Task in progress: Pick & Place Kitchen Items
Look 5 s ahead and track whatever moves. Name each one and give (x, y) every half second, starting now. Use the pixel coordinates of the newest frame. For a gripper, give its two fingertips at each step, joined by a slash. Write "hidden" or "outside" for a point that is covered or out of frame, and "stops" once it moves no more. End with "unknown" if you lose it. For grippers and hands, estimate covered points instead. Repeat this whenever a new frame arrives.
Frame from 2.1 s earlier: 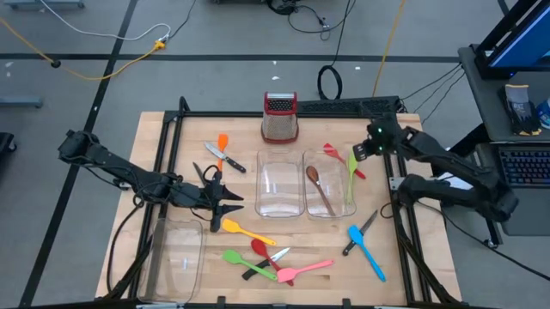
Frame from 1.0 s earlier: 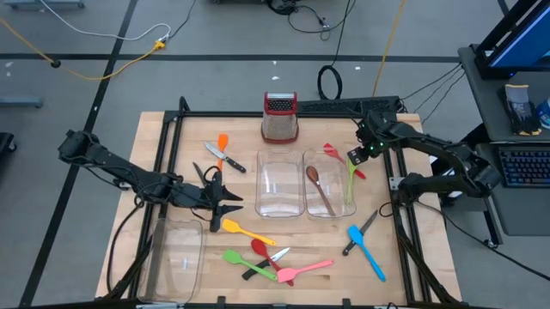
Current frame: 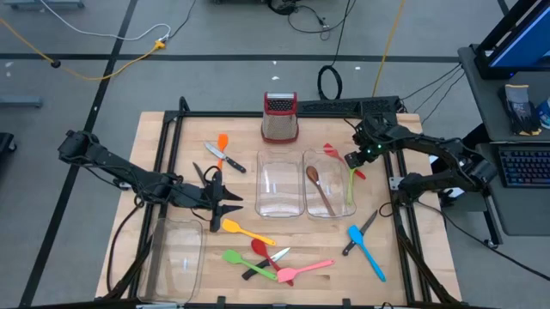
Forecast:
light green spoon: (352, 178) (360, 175) stops
robot's right gripper: (352, 163)/(359, 161) (351, 163)/(356, 161) (353, 162)/(355, 162) (357, 158)/(362, 156) (355, 164)/(360, 160) (353, 168)/(359, 164) (363, 173)/(369, 170) (357, 175)/(362, 171) (357, 176)/(363, 172) stops

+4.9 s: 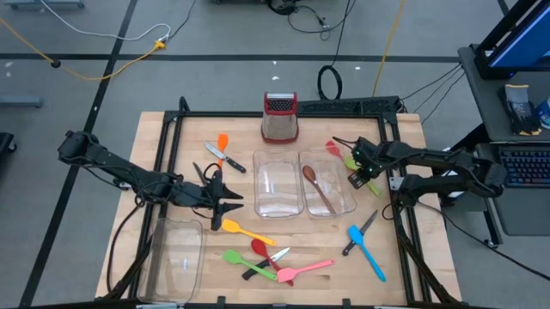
light green spoon: (362, 175) (362, 174) (363, 173) (363, 163) (363, 152) (350, 157) (335, 176) (324, 184) (321, 180) (328, 181) (331, 183)
robot's right gripper: (361, 177)/(363, 176) (361, 175)/(363, 174) (363, 175)/(365, 174) (365, 176)/(367, 176) (363, 153)/(364, 153) (345, 154)/(346, 154) (330, 183)/(330, 183) (321, 184)/(321, 183) (317, 181)/(318, 180) (326, 183)/(327, 182) (330, 183)/(331, 183)

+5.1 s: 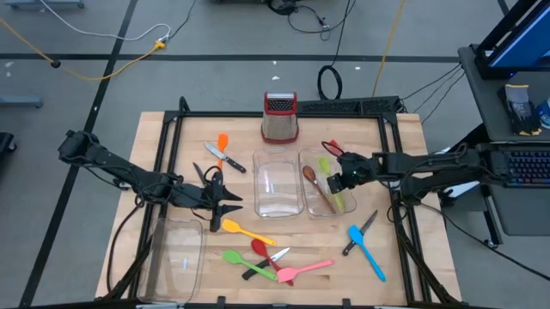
light green spoon: (332, 184) (325, 187) (323, 188) stops
robot's right gripper: (329, 185)/(330, 184) (324, 188)/(325, 188) (321, 190)/(323, 190) (324, 191)/(326, 191) (324, 192)/(326, 192) (321, 192)/(325, 190) (318, 183)/(320, 182) (337, 163)/(337, 163) (347, 157)/(347, 156) (361, 186)/(361, 186) (370, 211)/(370, 211)

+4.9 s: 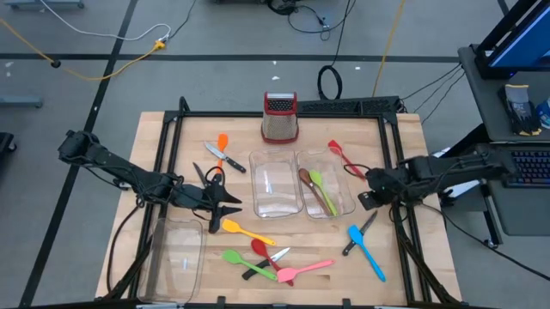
robot's right gripper: (368, 207)/(368, 207) (368, 221)/(368, 221) (367, 241)/(367, 241) (371, 249)/(371, 249) (380, 255)/(380, 255) (376, 252)/(378, 251) (366, 253)/(374, 248) (363, 254)/(371, 248) (360, 252)/(368, 246) (367, 247)/(369, 246) (366, 250)/(367, 249)

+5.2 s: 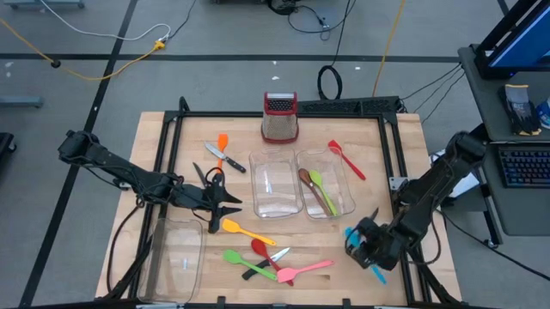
blue spatula: (364, 255) (337, 242) (312, 222) (300, 209) (288, 205) (288, 205) (288, 205) (289, 204) (288, 204) (279, 197) (267, 187)
robot's left gripper: (243, 203)/(242, 210) (245, 204)/(244, 211) (248, 201)/(247, 208) (248, 196)/(247, 207) (268, 194)/(267, 212) (283, 198)/(281, 216) (290, 206)/(285, 223) (292, 218)/(288, 228) (290, 219)/(289, 221) (286, 211)/(286, 212) (269, 194)/(269, 195)
robot's right gripper: (360, 253)/(361, 252) (331, 248)/(331, 247) (308, 225)/(308, 224) (293, 211)/(292, 210) (284, 208)/(283, 206) (284, 210)/(284, 208) (284, 208)/(284, 207) (284, 209)/(283, 207) (283, 211)/(282, 208) stops

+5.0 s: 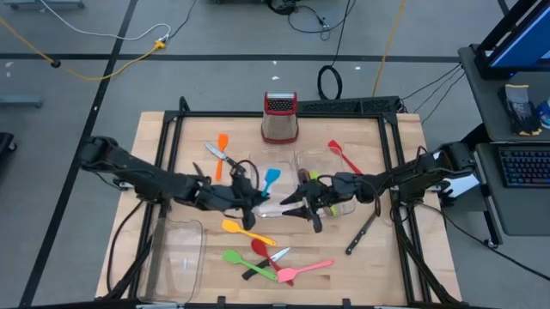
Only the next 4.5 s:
blue spatula: (267, 187) (241, 188) (211, 203) (186, 238) (177, 253) (177, 255) (178, 257) stops
robot's left gripper: (269, 194)/(269, 195) (249, 207)/(249, 207) (212, 224)/(212, 224) (174, 259)/(175, 259) (170, 272)/(170, 272) (172, 271)/(173, 271) (172, 272)/(173, 272) (172, 275)/(173, 276) (170, 274)/(175, 276) (164, 273)/(174, 281)

